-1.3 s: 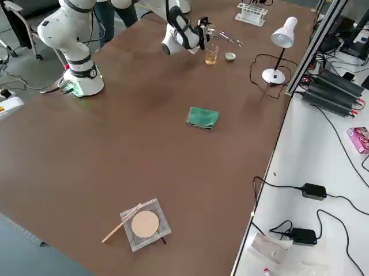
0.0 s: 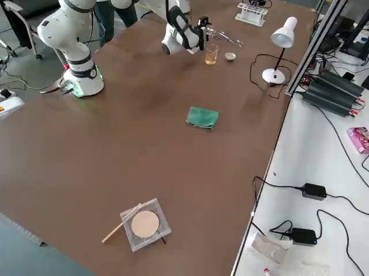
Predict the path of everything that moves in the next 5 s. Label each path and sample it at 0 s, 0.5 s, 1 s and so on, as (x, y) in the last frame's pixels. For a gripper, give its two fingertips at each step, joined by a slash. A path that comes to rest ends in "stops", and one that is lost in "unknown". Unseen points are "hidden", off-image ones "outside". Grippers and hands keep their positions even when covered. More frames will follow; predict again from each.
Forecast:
robot's left gripper: (253, 3)/(256, 3) (253, 3)/(255, 3) (253, 3)/(255, 4) (251, 2)/(258, 4) outside outside outside outside outside outside outside
robot's right gripper: (211, 29)/(211, 23) (212, 30)/(212, 24) (213, 30)/(213, 24) (213, 31)/(213, 25) (213, 30)/(214, 24) (214, 30)/(215, 24) (214, 29)/(215, 24) (215, 29)/(216, 24) stops

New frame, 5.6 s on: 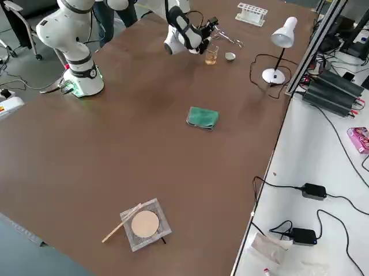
clear empty glass beaker: (213, 33) (213, 32) (213, 33) (213, 35) (214, 36) (209, 41) (198, 51) (186, 61) (176, 73) (167, 85) (161, 96)
robot's right gripper: (216, 27)/(218, 22) (216, 27)/(218, 22) (217, 24)/(220, 19) (218, 22)/(219, 16) (218, 29)/(218, 22) (212, 42)/(211, 36) (200, 51)/(198, 45) (188, 63)/(185, 56) (177, 76)/(173, 70) (172, 88)/(167, 83) (167, 98)/(162, 94)

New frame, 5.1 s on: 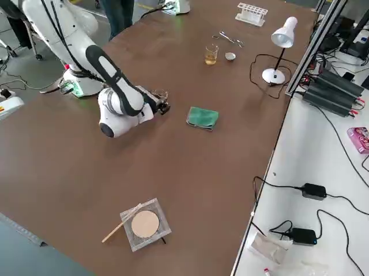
clear empty glass beaker: (160, 98) (162, 103) (162, 107) (161, 110) stops
robot's right gripper: (167, 100)/(162, 96) (170, 105)/(164, 101) (170, 108)/(164, 105) (169, 110)/(163, 107) (168, 110)/(162, 107) (168, 108)/(162, 106) (167, 110)/(161, 107) (166, 110)/(160, 107) (167, 109)/(159, 106) (167, 110)/(159, 106) (169, 111)/(156, 106)

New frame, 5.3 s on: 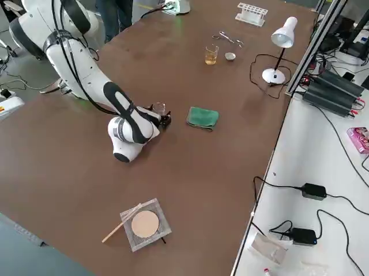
robot's right gripper: (169, 112)/(154, 106) (169, 111)/(153, 105) (169, 108)/(153, 103) (169, 107)/(153, 101) (170, 102)/(153, 95) (177, 88)/(159, 77) (185, 73)/(171, 57) (188, 66)/(179, 46) (182, 68)/(180, 46) (180, 64)/(183, 45) (179, 54)/(187, 38)

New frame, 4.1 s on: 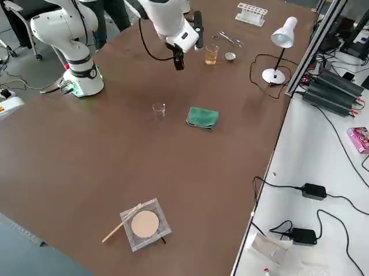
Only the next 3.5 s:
robot's right gripper: (182, 67)/(180, 46) (180, 63)/(184, 45) (178, 50)/(186, 34) (171, 23)/(183, 9) (172, 6)/outside (180, 19)/(191, 6) (182, 25)/(194, 13) (184, 25)/(195, 13)

